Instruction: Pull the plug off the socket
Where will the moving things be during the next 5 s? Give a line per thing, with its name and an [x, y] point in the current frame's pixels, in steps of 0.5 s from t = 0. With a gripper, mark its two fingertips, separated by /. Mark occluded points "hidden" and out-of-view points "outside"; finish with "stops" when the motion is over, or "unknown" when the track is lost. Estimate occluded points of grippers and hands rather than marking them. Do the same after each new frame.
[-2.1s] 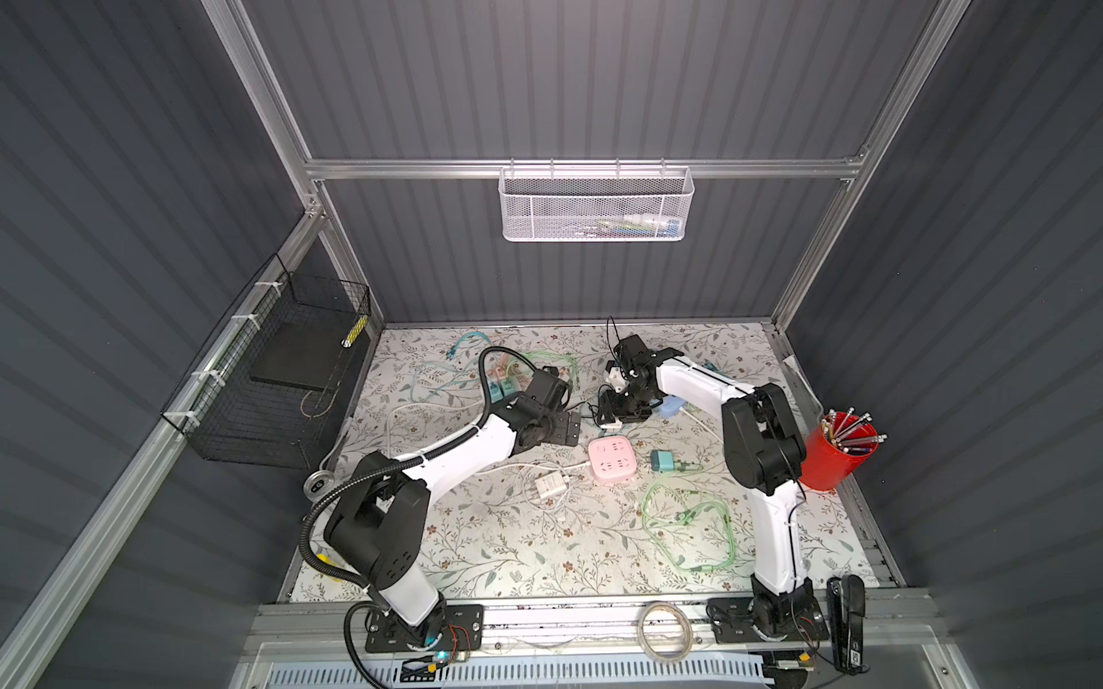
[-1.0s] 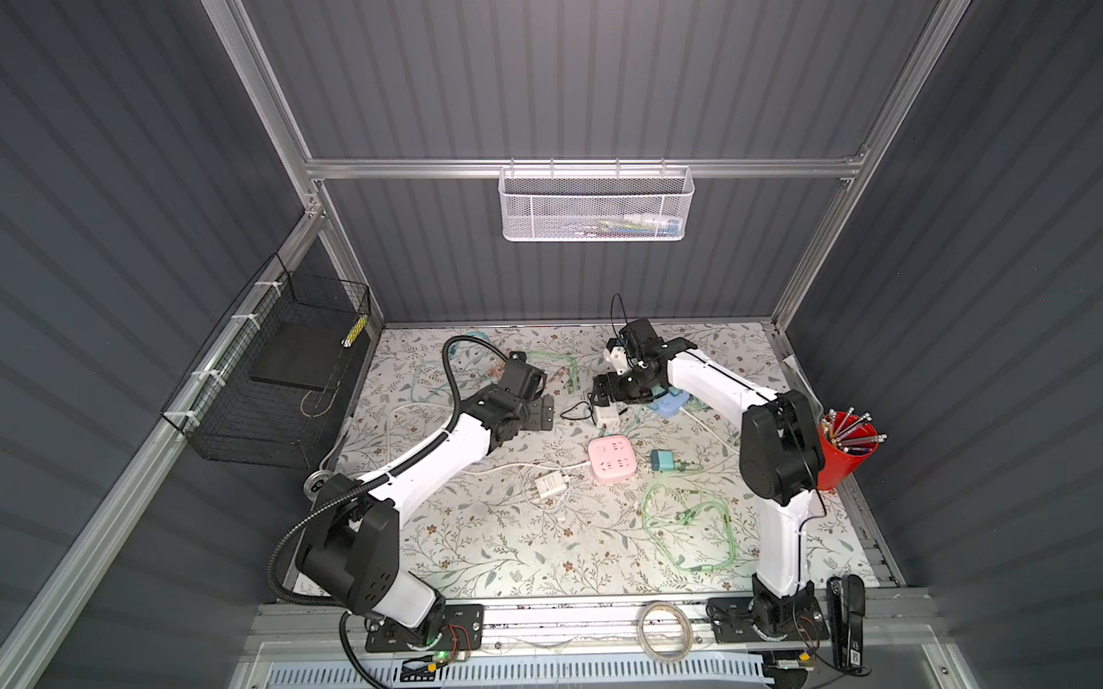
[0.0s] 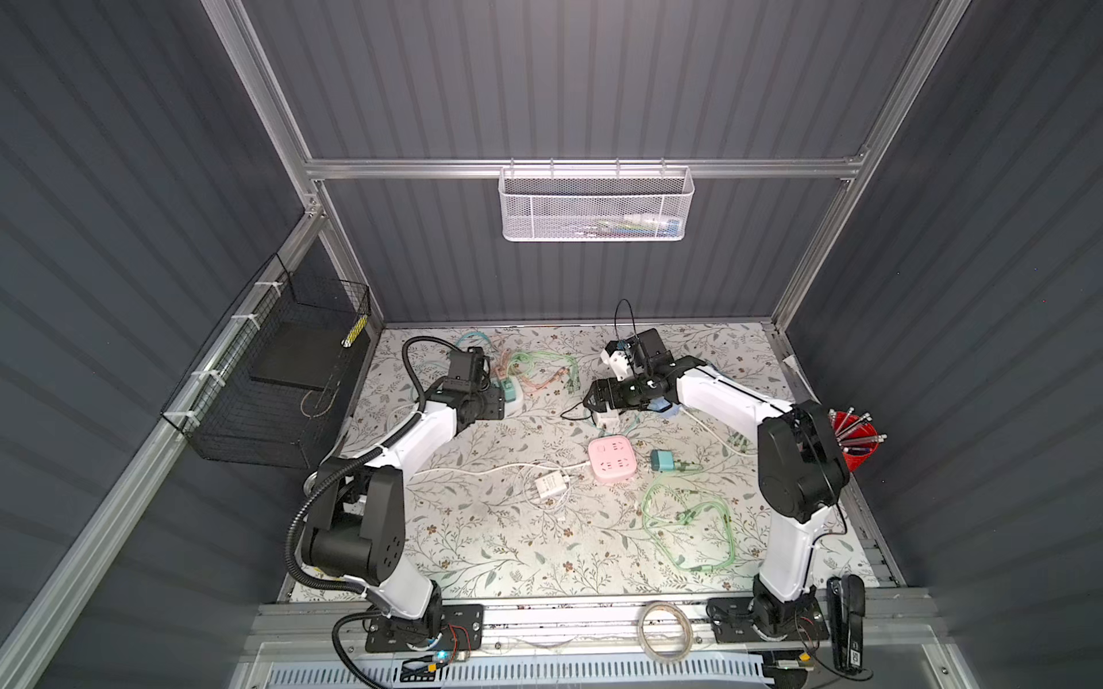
white power socket cube: [505, 400] [505, 400] [506, 400] [512, 400] [522, 406] [535, 416] [539, 424] [545, 429] stops
teal plug: [508, 391] [509, 391] [511, 391] [517, 390] [529, 396] [540, 406] [544, 416] [550, 421] stops
robot's left gripper: [469, 402]/[499, 402] [465, 394]/[493, 396] [482, 383]/[508, 393] [499, 388]/[518, 399] [516, 399]/[530, 408] [527, 411]/[539, 419] [531, 422]/[542, 431] [537, 426]/[548, 436] stops
robot's right gripper: [584, 404]/[611, 402] [585, 404]/[612, 403] [586, 407]/[614, 405] [587, 407]/[615, 405] [586, 407]/[614, 406] [583, 400]/[608, 400] [574, 407]/[592, 406] [566, 412]/[580, 411] [561, 417]/[571, 417] stops

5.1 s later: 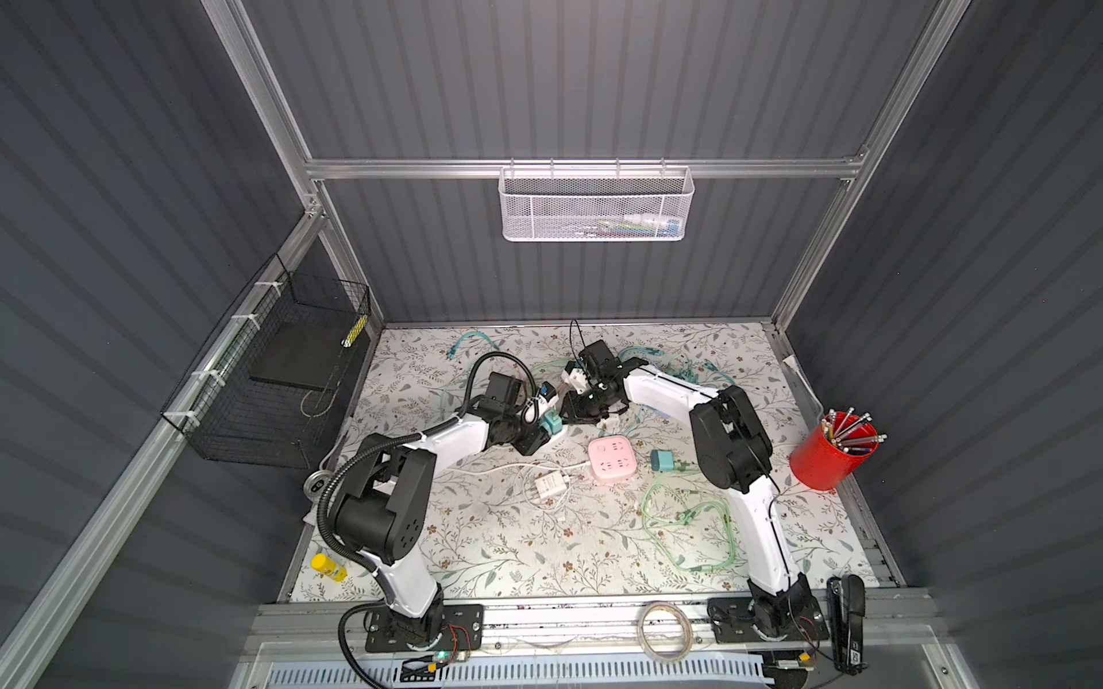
teal plug: hidden hidden hidden hidden hidden hidden [545, 419] [540, 415] [525, 410] [519, 408] hidden
robot's left gripper: [534, 426]/[548, 439] [536, 428]/[548, 438] [537, 428]/[549, 439] [539, 429]/[550, 440] [541, 431]/[552, 441] [540, 430]/[552, 440] [538, 424]/[550, 433] [526, 414]/[539, 423] [515, 410]/[529, 415] [500, 408]/[516, 410] [492, 417]/[509, 419]

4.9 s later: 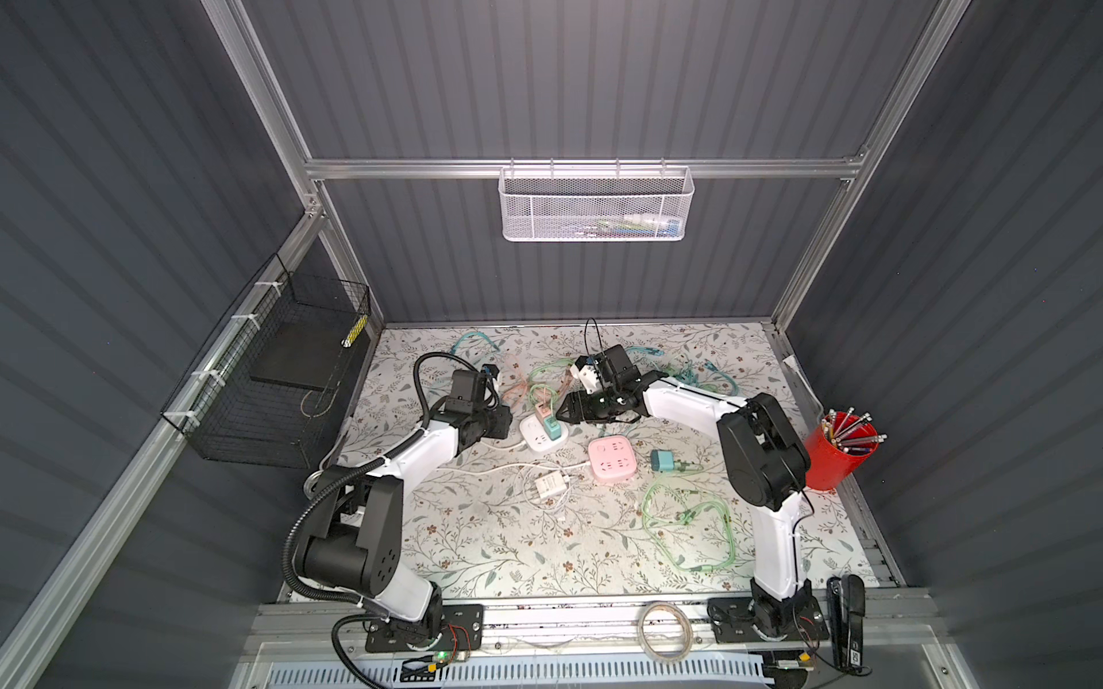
robot's left gripper: [493, 417]/[509, 419] [487, 430]/[504, 432] [481, 436]/[498, 439] [478, 436]/[495, 440] [478, 432]/[499, 437] [479, 431]/[504, 436] [478, 435]/[508, 439] [476, 421]/[509, 424] stops

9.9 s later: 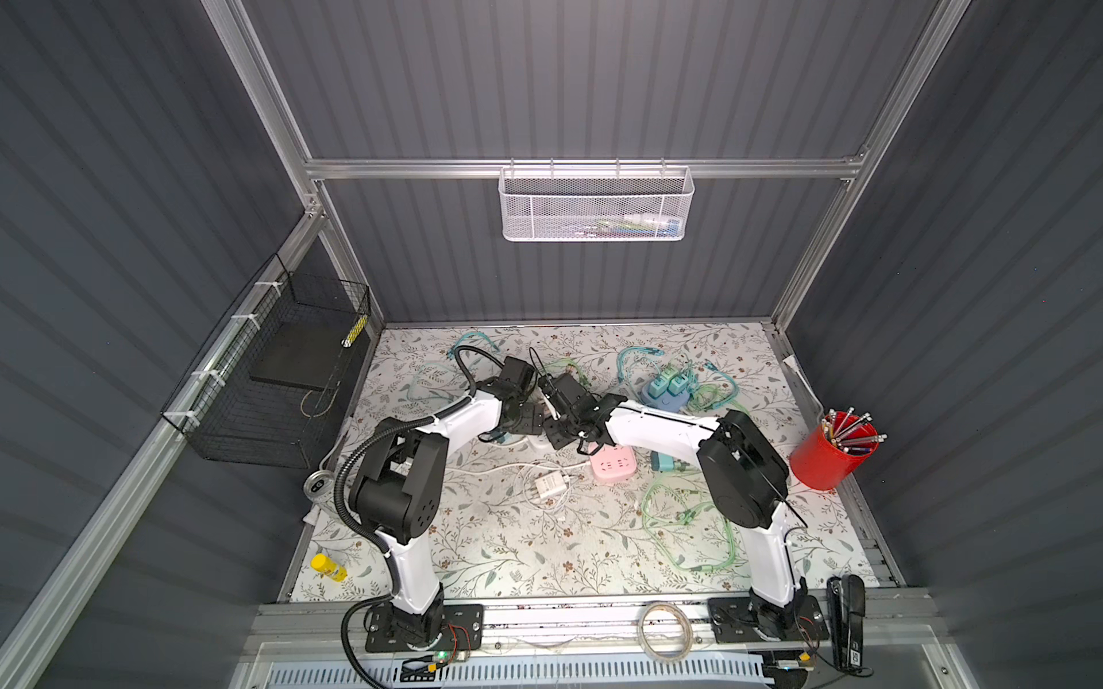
robot's right gripper: [548, 430]/[558, 425] [543, 428]/[553, 422] [553, 415]/[562, 410] [564, 412]/[574, 408] [565, 413]/[574, 409] [564, 418]/[572, 415] [564, 421]/[575, 417] [563, 418]/[584, 412] [564, 402]/[591, 393] [568, 403]/[587, 397] [561, 419]/[571, 417]

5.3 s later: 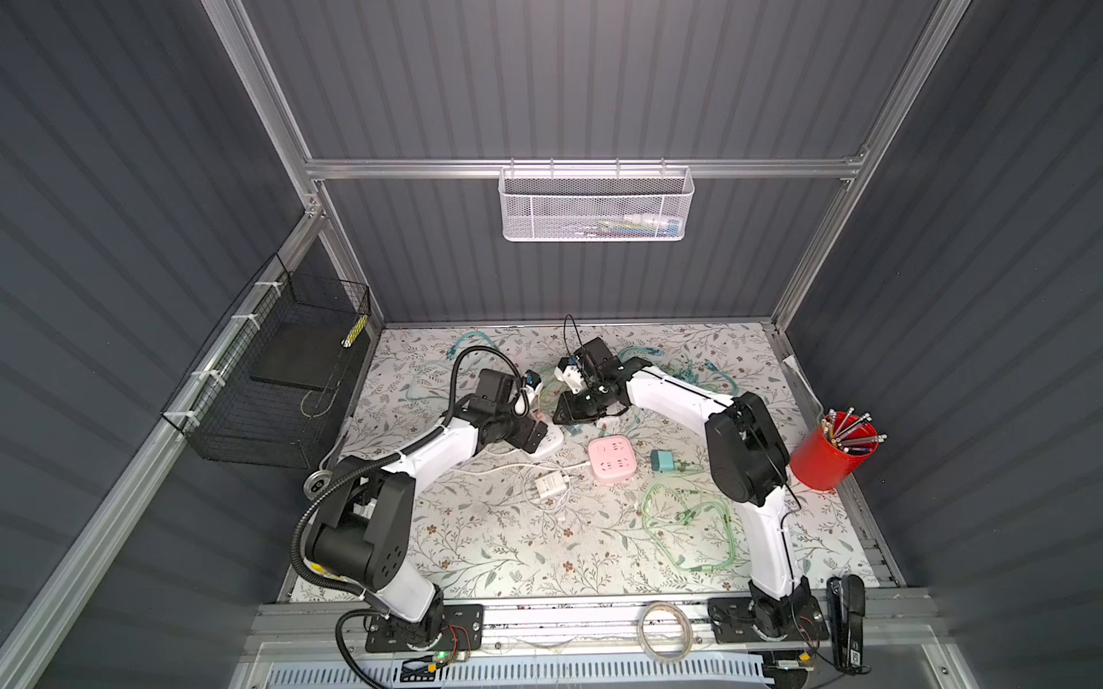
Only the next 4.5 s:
robot's left gripper: [513, 413]/[545, 433] [520, 410]/[545, 431] [524, 413]/[544, 431] [527, 413]/[544, 429] [532, 416]/[544, 428] stops

